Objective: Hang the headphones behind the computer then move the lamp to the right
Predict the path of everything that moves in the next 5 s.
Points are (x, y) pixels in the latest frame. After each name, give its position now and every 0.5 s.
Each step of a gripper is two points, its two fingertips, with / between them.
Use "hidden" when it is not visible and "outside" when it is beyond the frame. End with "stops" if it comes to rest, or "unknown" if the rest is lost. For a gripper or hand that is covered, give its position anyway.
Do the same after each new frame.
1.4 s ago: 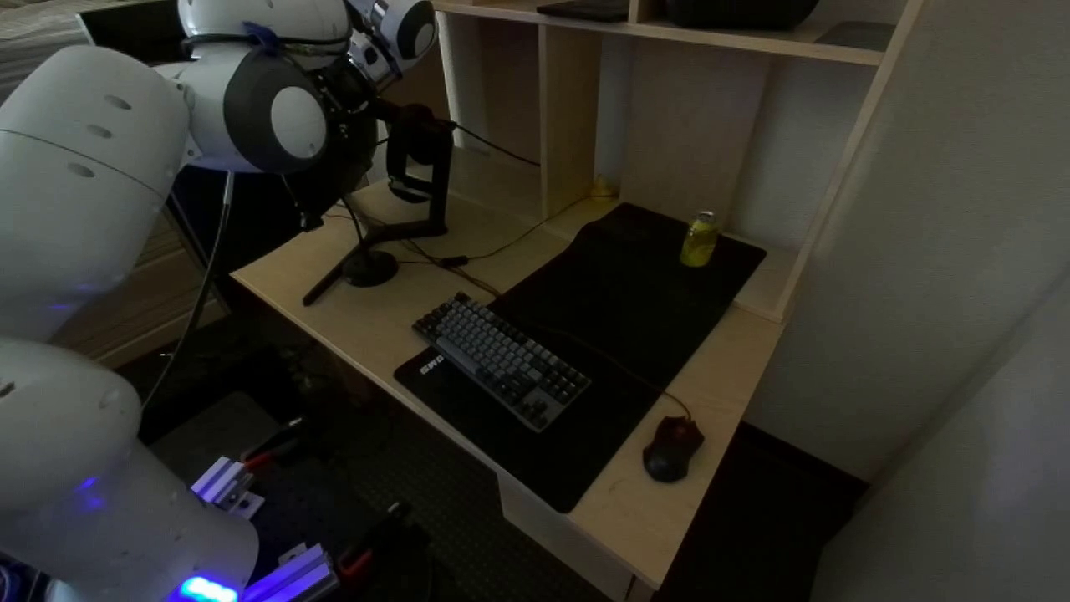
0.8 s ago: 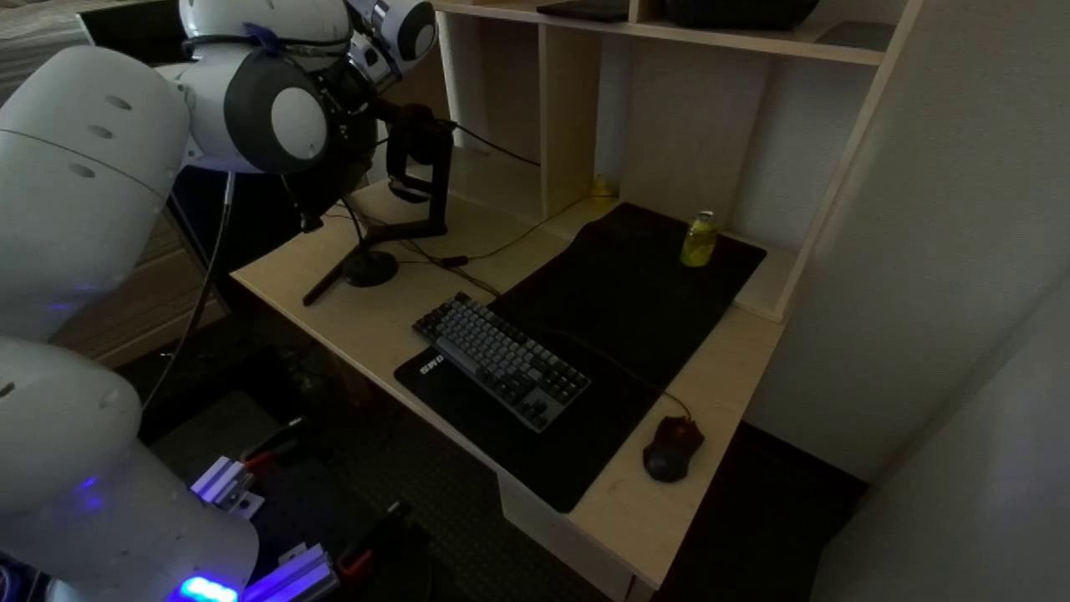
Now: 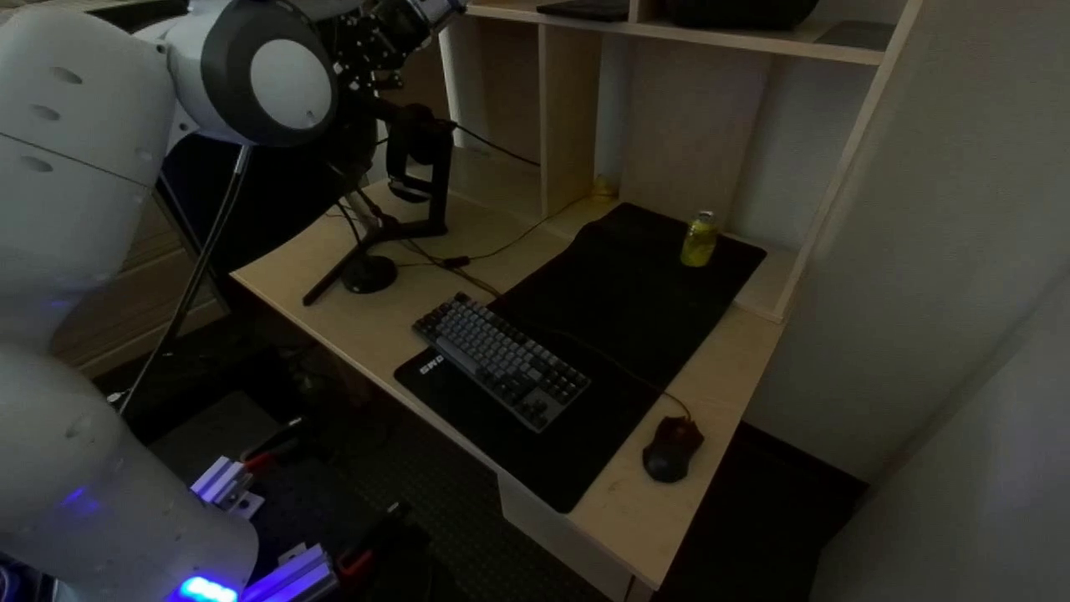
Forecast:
gripper: (331, 90)/(336, 95) (364, 23)/(388, 45) (337, 99)/(385, 124) (339, 110)/(390, 131) (368, 142)/(411, 141) (340, 114)/(385, 112) (293, 104)/(337, 107) (287, 107)/(332, 112) (318, 104)/(356, 99) (314, 107)/(351, 104) (334, 98)/(362, 86)

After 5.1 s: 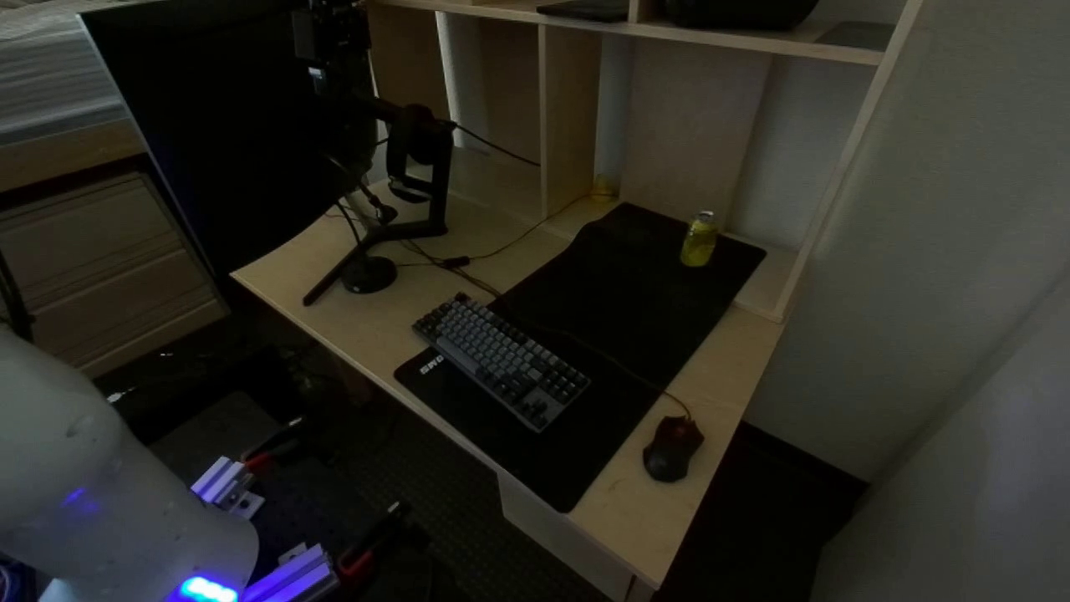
black gooseneck lamp: (359, 229) (359, 229) (359, 229) (359, 229) (360, 229) (361, 229) (383, 224) (378, 230) (382, 229) (394, 223) (387, 221)
gripper: (331, 94)/(358, 80) (317, 87)/(342, 71) (288, 74)/(312, 55) (277, 100)/(320, 91) (291, 143)/(338, 140) (302, 168)/(347, 167) (329, 186)/(359, 182) (353, 198)/(374, 192) (372, 194)/(391, 179) (389, 177)/(389, 154) (388, 141)/(379, 110)

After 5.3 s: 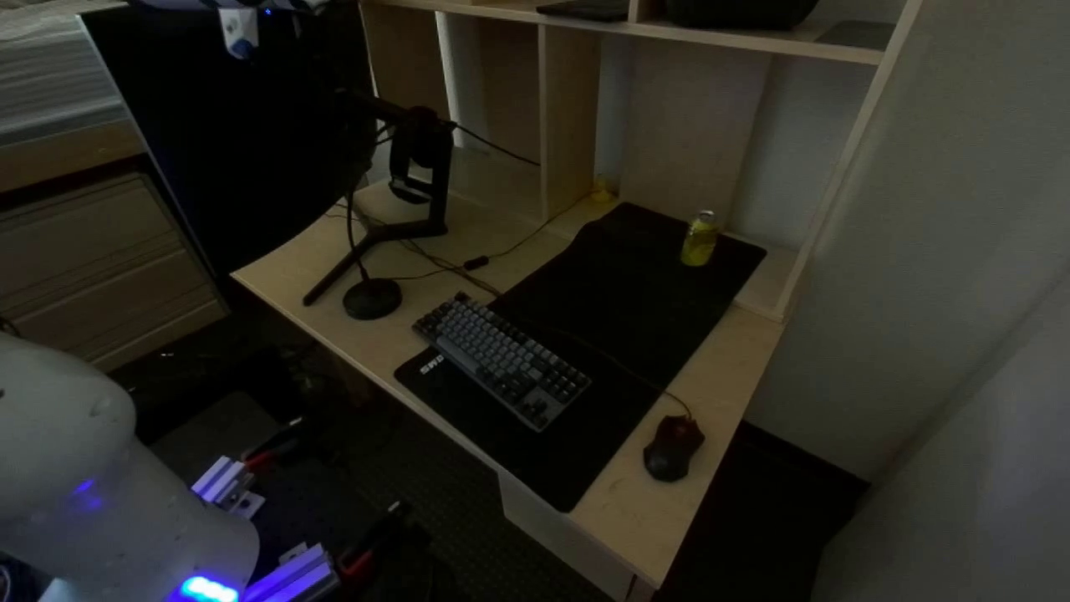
gripper: (350, 94)/(338, 60) (252, 52)/(258, 28) (185, 37)/(205, 16) (300, 112)/(286, 91) (347, 152)/(334, 132) (355, 151)/(335, 136) (374, 158)/(358, 143) (369, 150)/(349, 132) stops

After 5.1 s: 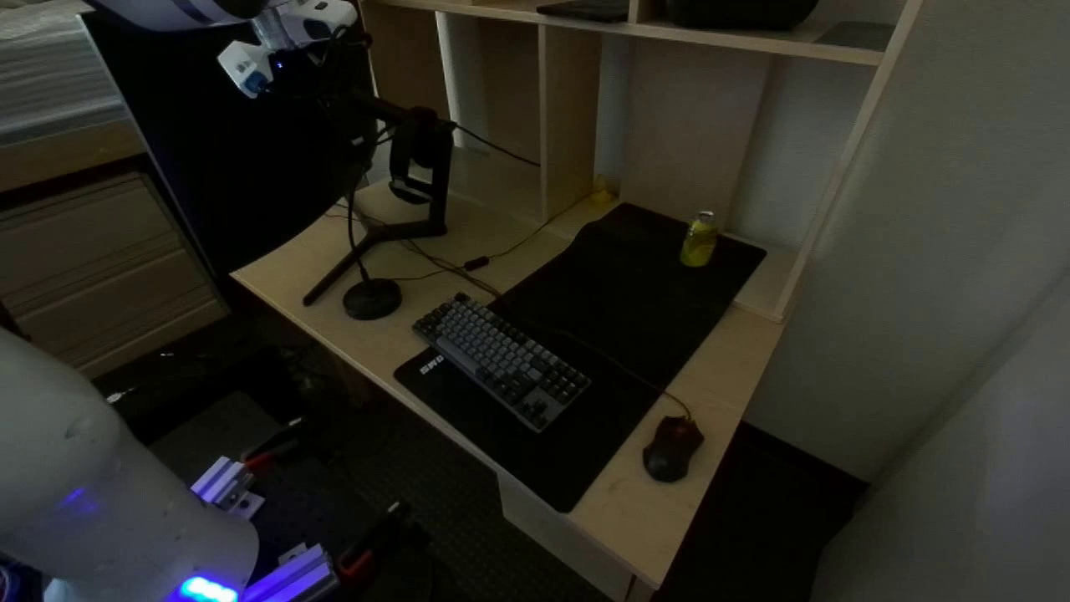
black gooseneck lamp: (385, 222) (385, 222) (385, 222) (385, 222) (385, 222) (390, 220) (403, 214) (439, 176) (476, 135) (531, 151) (582, 160)
gripper: (366, 152)/(346, 134) (365, 184)/(344, 163) (363, 197)/(343, 175) (381, 203)/(365, 181) (382, 198)/(371, 183) (381, 189)/(378, 186) (386, 197)/(385, 196) (412, 132)/(412, 131) (446, 80)/(446, 79) (499, 106)/(500, 104) (589, 103)/(591, 102)

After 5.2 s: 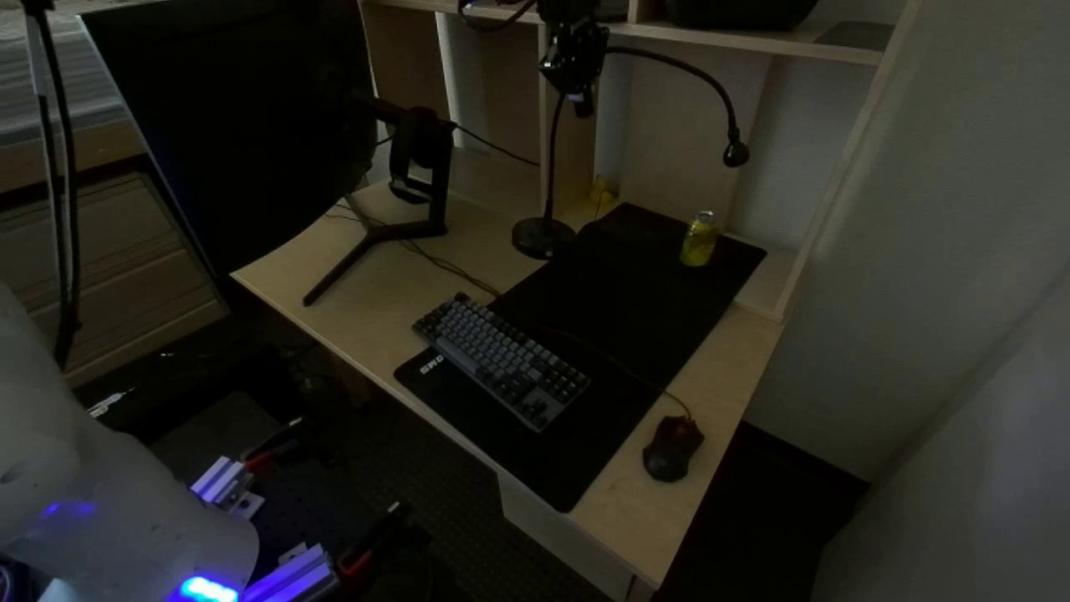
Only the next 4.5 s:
black gooseneck lamp: (602, 162) (660, 204) (682, 231) (717, 257) (752, 283) (712, 298) (689, 318) (685, 336) (672, 339) (663, 344)
gripper: (588, 114)/(590, 112) (657, 168)/(659, 166) (669, 192)/(672, 191) (700, 231)/(703, 231) (759, 228)/(762, 228) (746, 244)/(750, 244) (735, 268)/(738, 268) (733, 280)/(737, 280) (726, 291)/(729, 292) (696, 302)/(699, 303)

